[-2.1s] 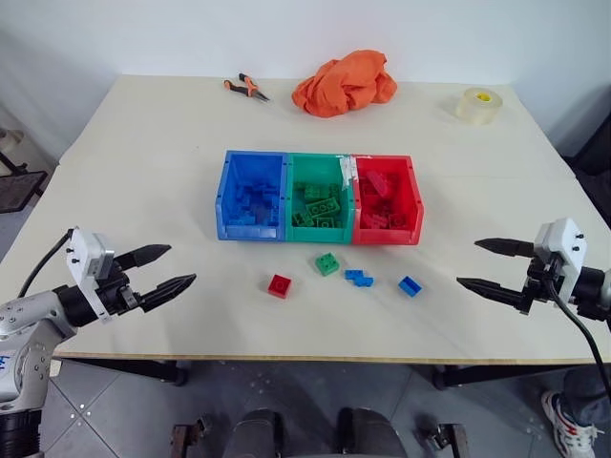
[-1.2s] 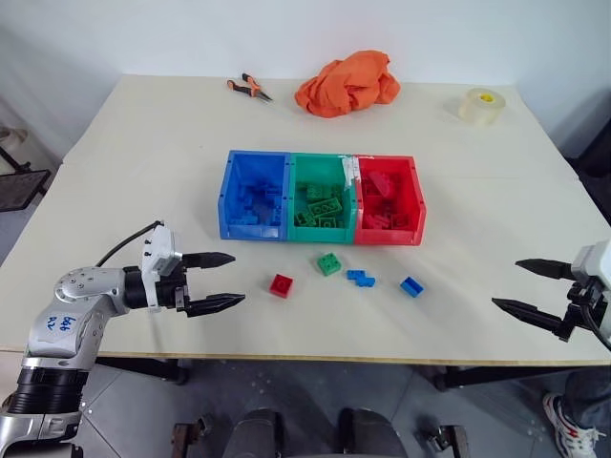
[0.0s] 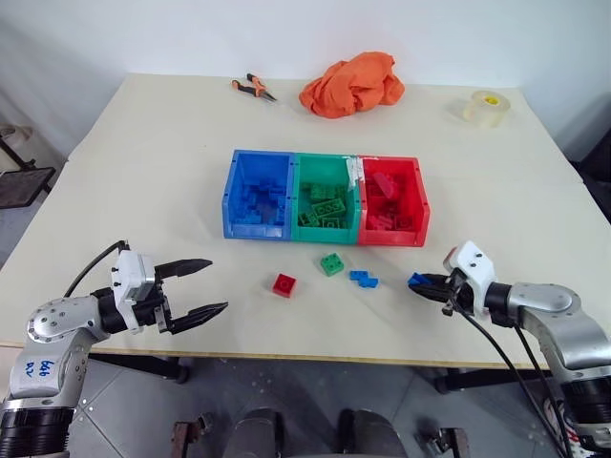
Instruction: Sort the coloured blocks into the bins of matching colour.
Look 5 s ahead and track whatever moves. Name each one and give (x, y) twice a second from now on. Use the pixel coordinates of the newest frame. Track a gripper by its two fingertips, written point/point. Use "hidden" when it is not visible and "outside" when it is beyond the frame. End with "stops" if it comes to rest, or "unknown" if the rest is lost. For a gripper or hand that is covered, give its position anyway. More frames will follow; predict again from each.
blue block: (419, 281) (364, 222) (251, 181) (241, 192) (244, 205) (245, 216) (248, 215) (251, 215) (249, 215) (246, 216) (243, 217)
small blue block: (368, 282) (359, 281) (355, 281) (356, 281) (357, 281) (358, 281) (361, 277) (365, 274) (345, 254) (308, 238) (271, 221)
small blue block: (359, 275) (350, 274) (347, 274) (347, 274) (348, 274) (348, 274) (350, 273) (352, 273) (351, 273) stops
green block: (331, 264) (323, 264) (319, 264) (319, 264) (320, 264) (321, 264) (323, 264) (326, 264) (325, 265) (322, 265) (319, 265)
left gripper: (213, 262)/(228, 303) (210, 259)/(228, 298) (206, 249)/(227, 288) (203, 251)/(222, 292) (202, 255)/(218, 297) (202, 258)/(214, 301) (209, 252)/(222, 296) (216, 246)/(230, 291) (212, 239)/(229, 282) (202, 234)/(222, 275) (192, 229)/(215, 269)
right gripper: (417, 275)/(409, 285) (361, 216)/(352, 229) (252, 177)/(240, 190) (307, 208)/(295, 229) (388, 248)/(376, 278) (450, 274)/(437, 311) (412, 271)/(404, 296) (375, 269)/(371, 282) (349, 239)/(343, 256) (313, 204)/(302, 232) (277, 170)/(260, 209)

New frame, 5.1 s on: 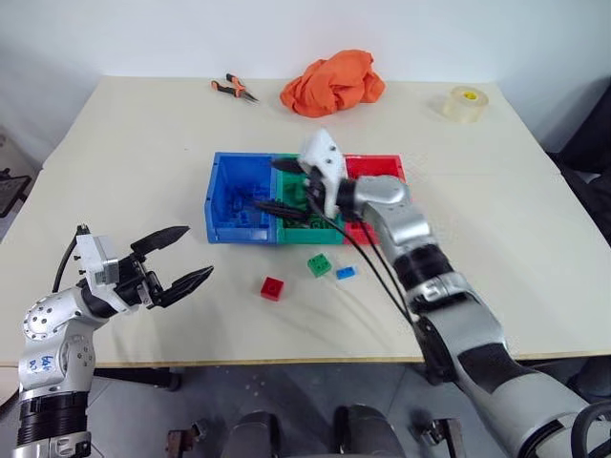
small blue block: (346, 273) (346, 272) (347, 272) (348, 272) (351, 269) (289, 211) (267, 199) (259, 201) (255, 202) stops
left gripper: (190, 228)/(214, 267) (209, 250)/(220, 293) (221, 260)/(227, 306) (227, 263)/(234, 310) (224, 263)/(234, 310) (216, 256)/(228, 302) (216, 251)/(229, 296) (218, 247)/(231, 292) (221, 246)/(233, 292) (221, 250)/(233, 296) (220, 255)/(233, 301)
right gripper: (270, 163)/(252, 204) (383, 241)/(376, 279) (399, 260)/(393, 297) (358, 257)/(354, 286) (347, 262)/(346, 276) (293, 205)/(289, 217) (324, 213)/(319, 235) (380, 240)/(375, 274) (424, 267)/(418, 305) (379, 258)/(369, 292) (334, 249)/(321, 278)

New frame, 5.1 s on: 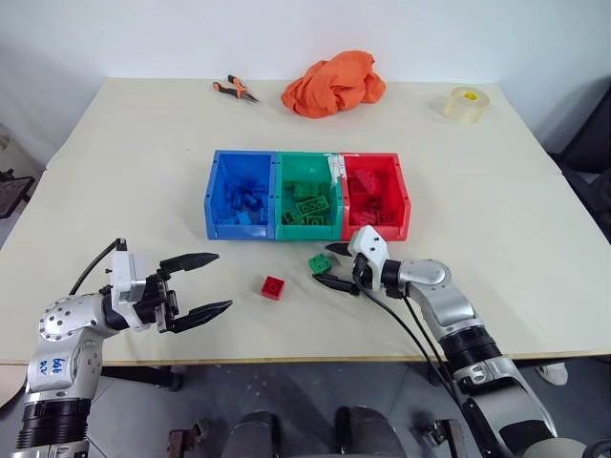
blue block: (243, 219) (246, 218) (246, 218) (249, 217) (256, 216) (260, 215) (261, 215) (262, 215) (263, 215) hidden hidden
small blue block: (263, 216) (264, 215) (264, 215) (268, 214) (275, 214) (280, 213) (281, 213) (282, 213) (282, 213) hidden hidden
small blue block: (250, 200) (253, 200) (252, 199) (256, 199) (263, 199) stops
green block: (320, 264) (307, 261) (301, 260) (303, 260) (308, 260) (312, 260) (315, 260) (324, 252) (336, 242) (337, 207) (333, 199)
red block: (272, 288) (274, 288) (274, 287) (277, 287) (282, 286) hidden hidden hidden (288, 285) stops
left gripper: (220, 256)/(233, 302) (219, 253)/(232, 298) (219, 252)/(233, 297) (239, 243)/(258, 286) (276, 244)/(305, 275) (299, 248)/(333, 273) (305, 250)/(335, 272) (315, 243)/(338, 263) (326, 235)/(344, 252) (326, 193)/(351, 210) (302, 207)/(332, 231)
right gripper: (325, 247)/(311, 276) (325, 262)/(321, 272) (336, 259)/(329, 282) (367, 260)/(362, 302) (408, 251)/(409, 296) (422, 245)/(423, 290) (428, 243)/(428, 289) (437, 240)/(436, 285) (448, 236)/(444, 282) (470, 206)/(453, 246) (465, 207)/(451, 246)

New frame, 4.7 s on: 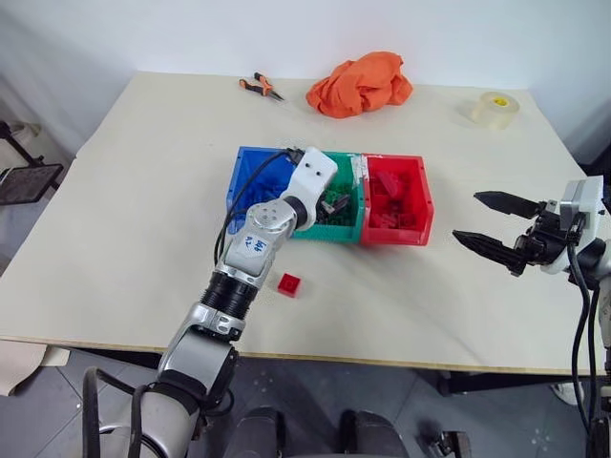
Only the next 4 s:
red block: (288, 285) (284, 286) (286, 285) (285, 285) (286, 283) (304, 267) (347, 234) (383, 191) (384, 206)
left gripper: (320, 178)/(350, 197) (290, 225)/(319, 254) (222, 285)/(247, 317) (234, 277)/(258, 310) (271, 270)/(290, 296) (300, 257)/(314, 277) (340, 225)/(358, 245) (378, 169)/(411, 195) (329, 210)/(350, 248)
right gripper: (474, 195)/(452, 232) (460, 215)/(450, 256) (446, 225)/(443, 267) (439, 239)/(441, 283) (437, 256)/(443, 305) (442, 253)/(446, 301) (453, 242)/(451, 287) (477, 219)/(458, 256) (464, 207)/(450, 247)

